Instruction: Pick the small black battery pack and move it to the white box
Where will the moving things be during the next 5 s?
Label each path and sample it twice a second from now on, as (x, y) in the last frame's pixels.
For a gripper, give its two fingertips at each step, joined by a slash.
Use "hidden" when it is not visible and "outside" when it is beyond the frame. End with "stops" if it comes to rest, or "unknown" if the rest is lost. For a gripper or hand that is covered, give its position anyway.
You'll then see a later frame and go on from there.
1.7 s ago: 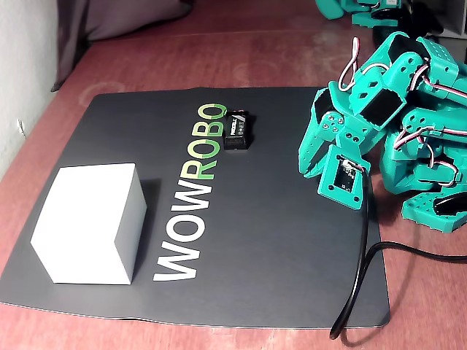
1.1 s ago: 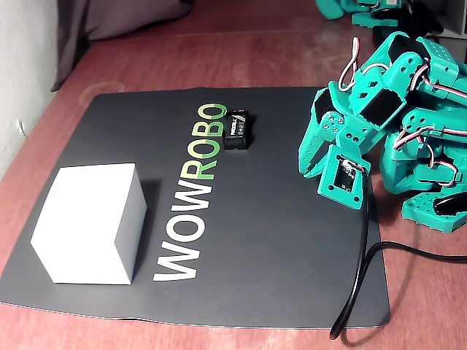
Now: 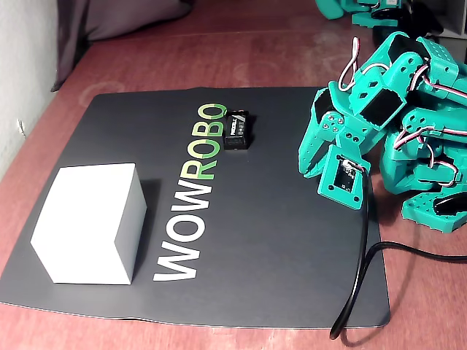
gripper: (296, 175)/(296, 175) (296, 175)/(296, 175) (296, 175)/(296, 175) (296, 175)/(296, 175) (295, 175)/(295, 175) (286, 168)/(286, 168) (266, 136)/(266, 136) (238, 115)/(238, 115) (240, 97)/(240, 96) (239, 106)/(239, 106) (240, 112)/(242, 97)

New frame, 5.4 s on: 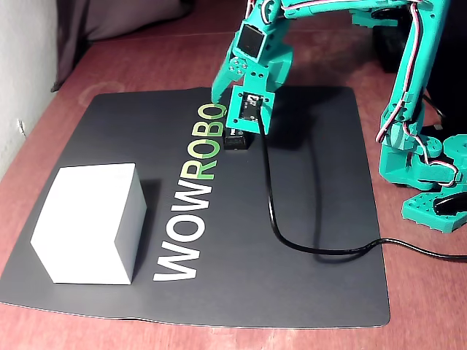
small black battery pack: (236, 130) (236, 130) (236, 130) (236, 130) hidden (237, 131) (237, 131) (234, 130) (229, 128) (218, 120) (182, 88)
gripper: (237, 115)/(240, 100) (239, 115)/(238, 99) (249, 129)/(248, 114) (243, 130)/(248, 115) (235, 138)/(239, 124) (235, 138)/(238, 129) (242, 141)/(244, 133) (245, 148)/(247, 140) (243, 146)/(245, 137) (222, 129)/(223, 120) (181, 98)/(181, 87)

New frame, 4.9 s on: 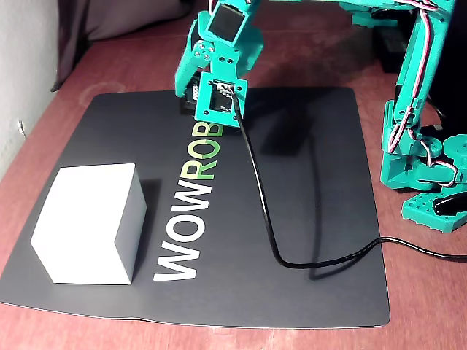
small black battery pack: (193, 94) (139, 64) (100, 101) (89, 136) (105, 168) (113, 180) (107, 194) (98, 217) (92, 230) stops
gripper: (193, 105)/(194, 95) (135, 74)/(135, 62) (85, 85)/(85, 72) (86, 145)/(81, 130) (106, 183)/(98, 169) (114, 190)/(106, 177) (110, 187)/(100, 170) (97, 162)/(88, 142) (136, 78)/(141, 63) (197, 103)/(200, 88) (244, 126)/(245, 110)

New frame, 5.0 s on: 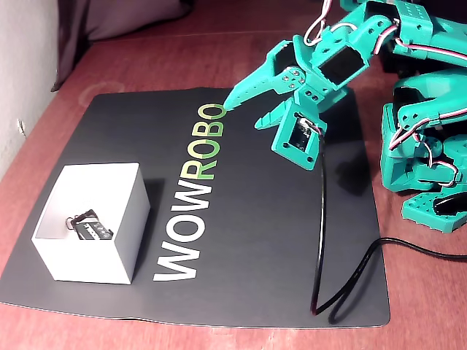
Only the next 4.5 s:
gripper: (244, 126)/(245, 110) (274, 148)/(273, 141) (289, 165)/(288, 158) (294, 173)/(293, 166) stops

